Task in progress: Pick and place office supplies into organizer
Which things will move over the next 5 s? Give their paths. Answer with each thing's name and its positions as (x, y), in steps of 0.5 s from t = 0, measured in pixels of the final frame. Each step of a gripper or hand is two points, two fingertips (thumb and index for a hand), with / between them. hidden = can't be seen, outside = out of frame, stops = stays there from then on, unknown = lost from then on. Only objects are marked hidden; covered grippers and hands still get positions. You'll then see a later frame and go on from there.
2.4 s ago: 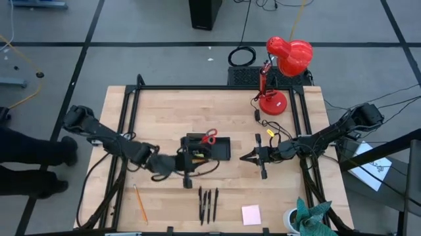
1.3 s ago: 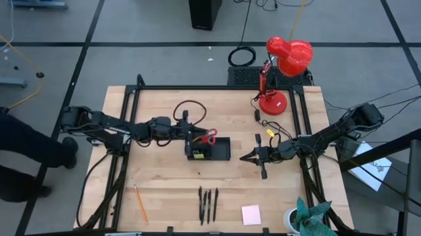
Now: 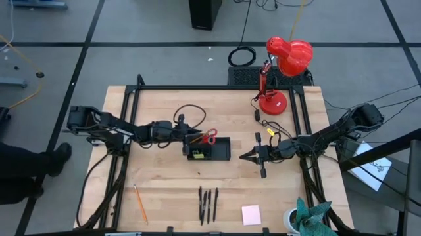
human hand: outside outside outside (18, 90)/(25, 87) (25, 90)/(31, 88) (28, 85)/(36, 85) (15, 80)/(23, 79) (9, 75)/(16, 75) outside outside outside
robot's left gripper: (202, 131)/(203, 135) (190, 132)/(192, 136) (154, 180)/(156, 184) (146, 202)/(150, 203) (140, 201)/(147, 202) (137, 198)/(146, 199) (140, 195)/(148, 197) (149, 191)/(153, 194) (158, 190)/(159, 194) (168, 191)/(170, 195) (164, 193)/(166, 197)

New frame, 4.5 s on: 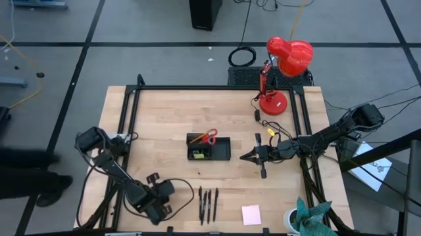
robot's left gripper: (168, 191)/(170, 195) (164, 193)/(166, 197) (161, 196)/(162, 199) (163, 194)/(165, 198) (165, 193)/(166, 197) (164, 194)/(166, 198) (166, 196)/(166, 197) (169, 194)/(170, 196) (169, 195)/(170, 196) (166, 196)/(167, 200) (164, 195)/(165, 200)

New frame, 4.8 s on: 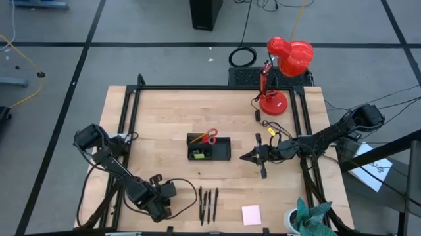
robot's left gripper: (164, 195)/(166, 201) (164, 196)/(165, 197) (169, 192)/(169, 193) (174, 185)/(174, 186) (194, 162)/(194, 163) (211, 135)/(211, 137) (207, 129)/(207, 130) (208, 136)/(208, 136) (210, 136)/(210, 138) (207, 134)/(208, 137) (198, 127)/(200, 134)

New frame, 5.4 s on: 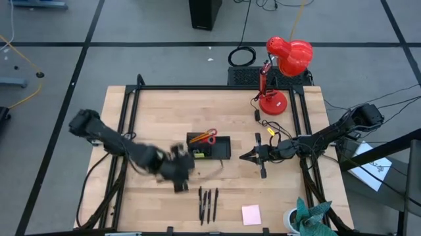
black pen: (200, 203) (200, 203) (200, 203) (199, 202) (200, 197) (200, 194) (201, 193) (202, 192) (199, 196) (195, 202) (192, 209)
black pen: (204, 208) (204, 208) (204, 208) (204, 208) (210, 207) (214, 206) stops
black pen: (209, 206) (209, 206) (209, 206) (209, 206) (213, 205) (216, 205) (218, 205) stops
robot's left gripper: (194, 165)/(194, 173) (206, 194)/(205, 202) (203, 195)/(202, 203) (198, 194)/(197, 202) (192, 191)/(192, 199) (196, 185)/(195, 192) (204, 188)/(203, 196) (208, 182)/(208, 190) (195, 188)/(194, 195) (186, 196)/(186, 203) (187, 205)/(186, 213)

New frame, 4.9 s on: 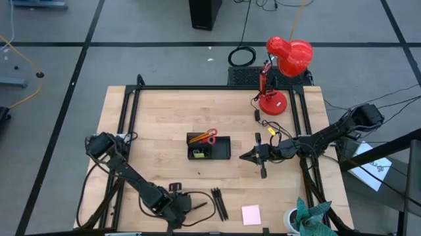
robot's left gripper: (184, 205)/(184, 213) (200, 209)/(198, 218) (204, 215)/(201, 223) (202, 204)/(200, 211) (199, 190)/(199, 198) (189, 186)/(190, 193) (180, 192)/(181, 200) (183, 198)/(184, 206) (192, 200)/(193, 208) (197, 190)/(200, 197) (205, 203)/(207, 211)

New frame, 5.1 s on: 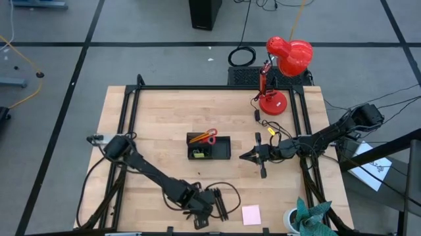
black pen: (196, 206) (196, 206) hidden hidden (184, 207) hidden hidden hidden (181, 211) stops
robot's left gripper: (207, 205)/(208, 213) (203, 205)/(205, 212) (193, 201)/(194, 209) (189, 204)/(191, 212) (182, 206)/(183, 214) (208, 206)/(209, 215) (179, 215)/(186, 218) (183, 202)/(190, 204) (176, 202)/(183, 204) (178, 202)/(185, 205) (184, 200)/(185, 200)

